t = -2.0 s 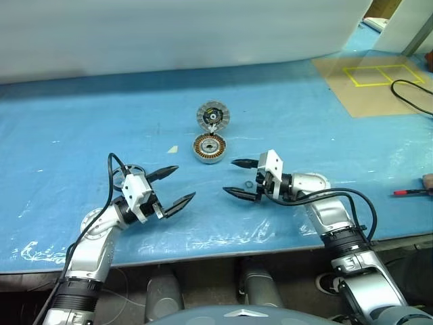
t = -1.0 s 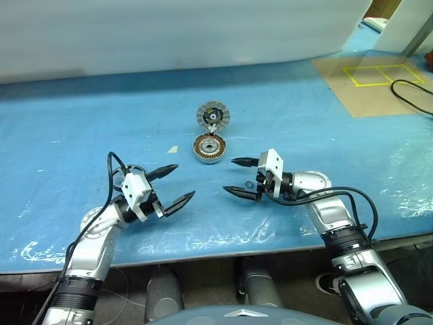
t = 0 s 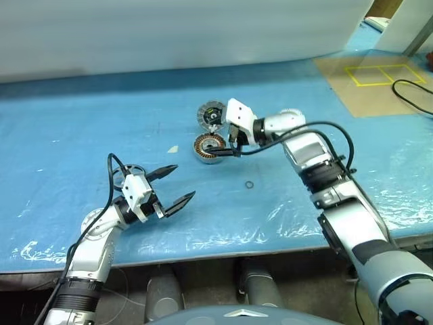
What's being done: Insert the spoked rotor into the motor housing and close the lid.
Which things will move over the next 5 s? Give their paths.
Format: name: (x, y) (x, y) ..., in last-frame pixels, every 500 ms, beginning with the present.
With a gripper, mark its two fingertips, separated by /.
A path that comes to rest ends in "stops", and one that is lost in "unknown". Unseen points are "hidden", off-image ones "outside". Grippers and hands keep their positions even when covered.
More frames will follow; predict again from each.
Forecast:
motor housing with copper windings: (210, 148) (210, 148) (210, 148) (210, 148) (211, 149) (214, 163) (214, 180) (214, 191) stops
round finned lid: (213, 116) (213, 116) (213, 116) (213, 116) (214, 117) (217, 129) (215, 144) (210, 155) (207, 155) (205, 157) (202, 159)
left gripper: (178, 166)/(196, 191) (176, 167)/(194, 192) (176, 168)/(194, 192) (176, 167)/(194, 192) (177, 168)/(196, 192) (182, 175)/(200, 201) (181, 181)/(199, 207) (179, 183)/(197, 209) (179, 180)/(196, 206) (180, 183)/(197, 210) (182, 186)/(197, 213)
right gripper: (208, 123)/(204, 150) (210, 138)/(212, 165) (210, 142)/(210, 167) (209, 144)/(210, 167) (213, 150)/(215, 162) (218, 166)/(221, 178) (219, 182)/(223, 195) (218, 193)/(224, 209) (216, 187)/(221, 217) (228, 174)/(228, 202) (240, 162)/(234, 188)

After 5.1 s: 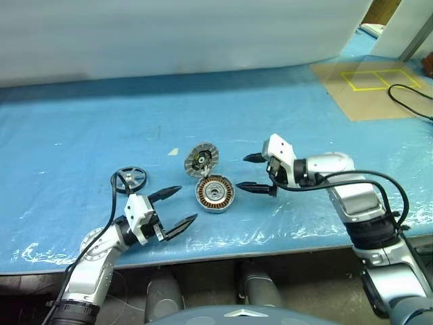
small dark ring: hidden (249, 188) (249, 188) (249, 188) (249, 188) (249, 188) (249, 188) (244, 179) (232, 173) (217, 185) (214, 193)
right gripper: (243, 159)/(235, 185) (253, 170)/(243, 194) (257, 173)/(246, 197) (256, 173)/(244, 196) (256, 173)/(244, 197) (253, 177)/(244, 197) (249, 183)/(244, 193) (244, 175)/(241, 182) (231, 169)/(229, 177) (215, 180)/(214, 190) (212, 188)/(210, 199)

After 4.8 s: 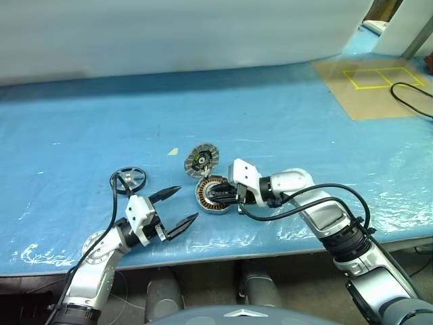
left gripper: (181, 187)/(198, 213) (181, 186)/(199, 211) (181, 186)/(199, 212) (181, 186)/(199, 212) (181, 186)/(199, 212) (182, 186)/(199, 213) (182, 187)/(199, 214) (182, 186)/(199, 213) (183, 186)/(200, 212) (183, 185)/(200, 211) (171, 177)/(188, 202)
right gripper: (211, 189)/(209, 199) (213, 188)/(211, 198) (214, 186)/(213, 196) (215, 185)/(214, 195) (214, 185)/(213, 196) (214, 186)/(212, 196) (214, 186)/(212, 196) (212, 182)/(208, 202) (210, 172)/(206, 186) (210, 190)/(210, 193) (209, 184)/(209, 187)

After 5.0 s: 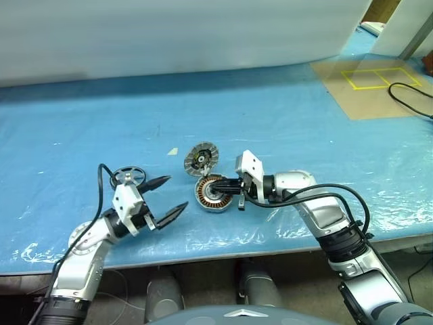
spoked rotor: (129, 180) (129, 179) (129, 179) (132, 178) (133, 177) (133, 177) (134, 174) stops
left gripper: (171, 177)/(188, 202) (148, 155)/(160, 177) (126, 133)/(133, 152) (131, 156)/(132, 165) (130, 163)/(130, 173) (135, 170)/(133, 181) (136, 168)/(134, 178) (135, 159)/(135, 169) (138, 160)/(139, 169) (136, 159)/(138, 170) (134, 161)/(135, 175)

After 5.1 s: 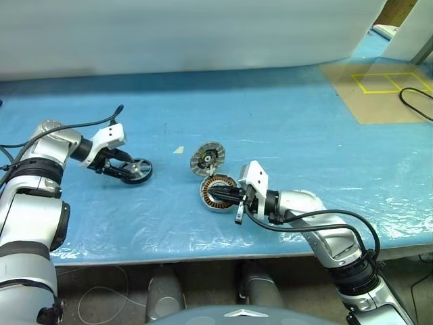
spoked rotor: (135, 171) (134, 173) (136, 174) (150, 167) (172, 182) (196, 187) (210, 183) (210, 179) (210, 183) (212, 186) (214, 188)
left gripper: (134, 161)/(135, 177) (134, 163)/(135, 177) (135, 165)/(137, 178) (147, 158)/(150, 171) (168, 173)/(171, 186) (190, 180)/(196, 192) (202, 177)/(210, 189) (203, 172)/(211, 183) (204, 178)/(212, 188) (206, 179)/(213, 190) (208, 180)/(215, 192)
right gripper: (208, 190)/(208, 192) (208, 190)/(208, 192) (210, 188)/(210, 191) (224, 181)/(224, 184) (243, 181)/(243, 183) (245, 189)/(245, 191) stops

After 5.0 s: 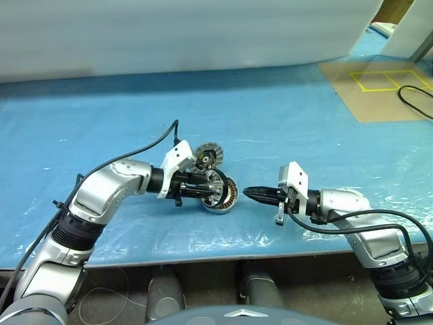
round finned lid: (207, 159) (207, 159) (209, 159) (210, 158) (212, 157) (214, 157) (215, 157) (213, 157) (215, 157) (216, 157) (220, 160)
left gripper: (208, 180)/(215, 192) (208, 179)/(215, 191) (207, 179)/(213, 190) (205, 178)/(211, 189) (204, 178)/(209, 188) (219, 181)/(221, 184) (222, 184)/(223, 186) (213, 177)/(214, 179) (189, 170)/(189, 172) (207, 150)/(207, 152) (229, 145)/(230, 147)
right gripper: (243, 190)/(243, 192) (243, 190)/(243, 192) (242, 189)/(242, 191) (241, 189)/(241, 191) (240, 188)/(240, 190) (239, 191)/(239, 193) (239, 193)/(239, 195) (239, 192)/(239, 194) (240, 192)/(240, 195) (241, 196)/(241, 199) (242, 201)/(242, 204)

